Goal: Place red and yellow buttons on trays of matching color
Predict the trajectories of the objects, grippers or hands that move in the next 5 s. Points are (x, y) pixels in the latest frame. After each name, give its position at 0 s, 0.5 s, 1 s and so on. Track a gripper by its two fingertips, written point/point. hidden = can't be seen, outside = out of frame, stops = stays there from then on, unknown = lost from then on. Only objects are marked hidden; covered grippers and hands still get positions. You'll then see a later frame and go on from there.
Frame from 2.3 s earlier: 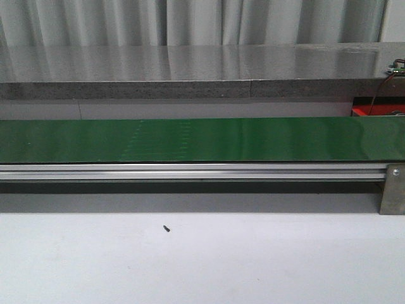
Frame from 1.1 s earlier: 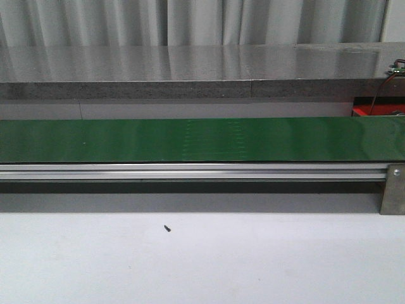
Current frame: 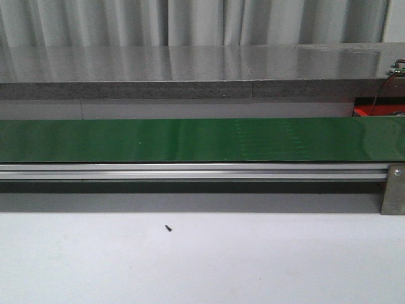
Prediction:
red mushroom push button: hidden hidden hidden hidden hidden (1, 117) (18, 115) (37, 114) (61, 113) (86, 113) (112, 113)

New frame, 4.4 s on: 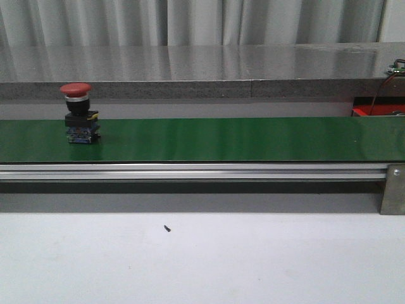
red mushroom push button: (80, 113) (107, 113) (133, 113) (156, 113) (180, 113) (205, 112) (230, 112) (253, 112) (279, 112) (304, 111) (329, 111)
red mushroom push button: hidden hidden hidden hidden hidden hidden hidden (1, 118) (18, 116) (40, 115) (64, 115)
robot's right gripper: outside outside outside outside outside outside outside outside outside (403, 46)/outside (344, 82)/(378, 86)

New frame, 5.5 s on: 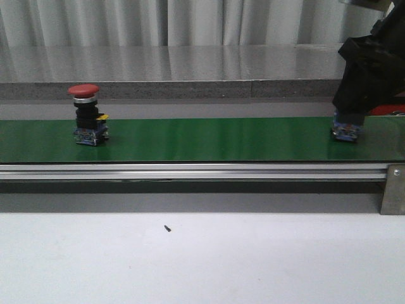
red mushroom push button: (351, 111) (372, 66) (401, 64) (403, 100) (404, 114) stops
red mushroom push button: (89, 115) (113, 115) (138, 115) (163, 114) (187, 114) (211, 114) (235, 114) (261, 114) (287, 113) (314, 113) (363, 58)
robot's right gripper: (345, 108)/(365, 109) (382, 42)/(400, 42) (400, 70)/outside outside (404, 107)/outside outside (390, 52)/outside (317, 74)/(340, 73) (296, 92)/(322, 90) (309, 109)/(325, 105) (359, 53)/(376, 50)

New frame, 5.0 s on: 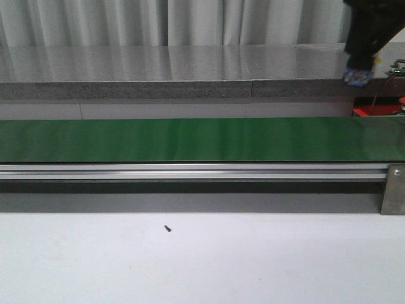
robot's right gripper: (359, 53)/(376, 50) outside outside outside outside outside outside stops

